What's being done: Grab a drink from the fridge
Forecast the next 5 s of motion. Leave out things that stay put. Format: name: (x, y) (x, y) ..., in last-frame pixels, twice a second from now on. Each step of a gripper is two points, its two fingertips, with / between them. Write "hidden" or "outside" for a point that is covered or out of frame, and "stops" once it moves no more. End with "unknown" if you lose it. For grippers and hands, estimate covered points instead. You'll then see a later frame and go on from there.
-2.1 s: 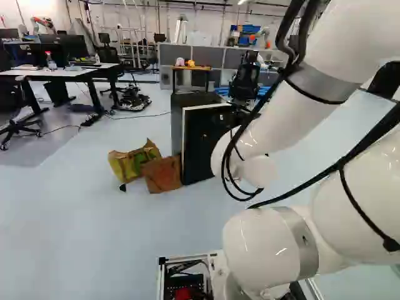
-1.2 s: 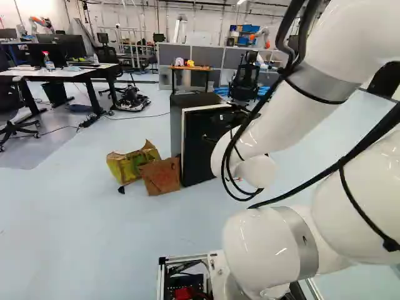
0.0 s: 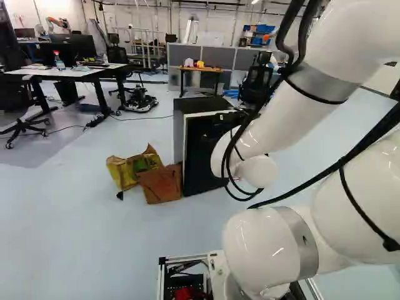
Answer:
black mini fridge door: (211, 151) (218, 154) (221, 156) (223, 158) (224, 159) (225, 160) (229, 162) (230, 163) stops

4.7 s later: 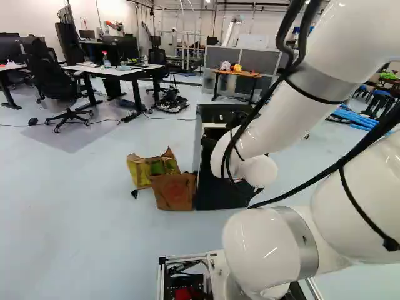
robot's right gripper: (205, 136)/(232, 135) (202, 135)/(229, 136) (205, 131)/(232, 137) (202, 128)/(230, 134) (197, 129)/(225, 134) (193, 129)/(221, 135) (192, 131)/(219, 136) (196, 133)/(222, 139) (195, 136)/(220, 142) (196, 133)/(219, 139) (198, 131)/(221, 138)

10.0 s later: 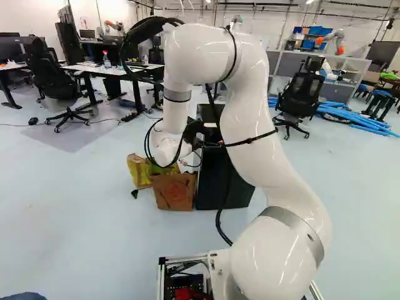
black mini fridge door: (231, 165) (231, 165) (231, 166) (232, 168) (232, 169) (232, 170) (233, 171) (234, 174) (237, 179) (241, 184) (245, 190)
robot's right gripper: (203, 129)/(221, 141) (204, 129)/(222, 142) (206, 130)/(224, 143) (208, 131)/(225, 145) (210, 132)/(227, 147) (212, 134)/(229, 149) (215, 136)/(232, 152) (219, 139)/(236, 156) (224, 145)/(242, 162) (231, 152)/(250, 170) (243, 158)/(261, 179)

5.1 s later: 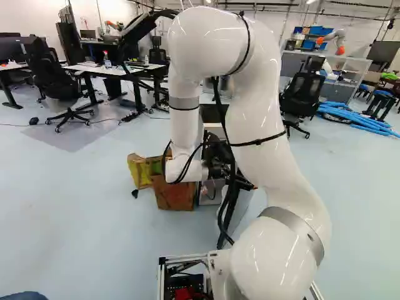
black mini fridge door: (246, 191) (256, 198) (266, 202) (276, 203) (286, 201) (293, 195) (297, 191) stops
robot's right gripper: (246, 159)/(264, 181) (261, 166)/(275, 191) (273, 166)/(281, 193) (285, 166)/(287, 191) (297, 165)/(294, 189) (309, 161)/(303, 184) (313, 157)/(309, 180) (309, 155)/(312, 179) (295, 151)/(309, 175) (280, 148)/(302, 168) (267, 143)/(290, 159)

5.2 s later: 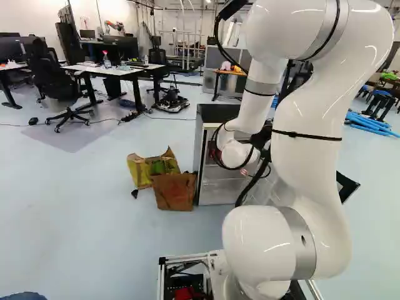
robot's right gripper: (261, 141)/(285, 155) (248, 141)/(273, 152) (235, 147)/(260, 154) (221, 154)/(245, 157) (213, 160)/(236, 161) (211, 164)/(233, 165) (210, 164)/(231, 166) (211, 162)/(231, 164) (212, 161)/(232, 162) (214, 159)/(234, 161) (217, 159)/(236, 161)

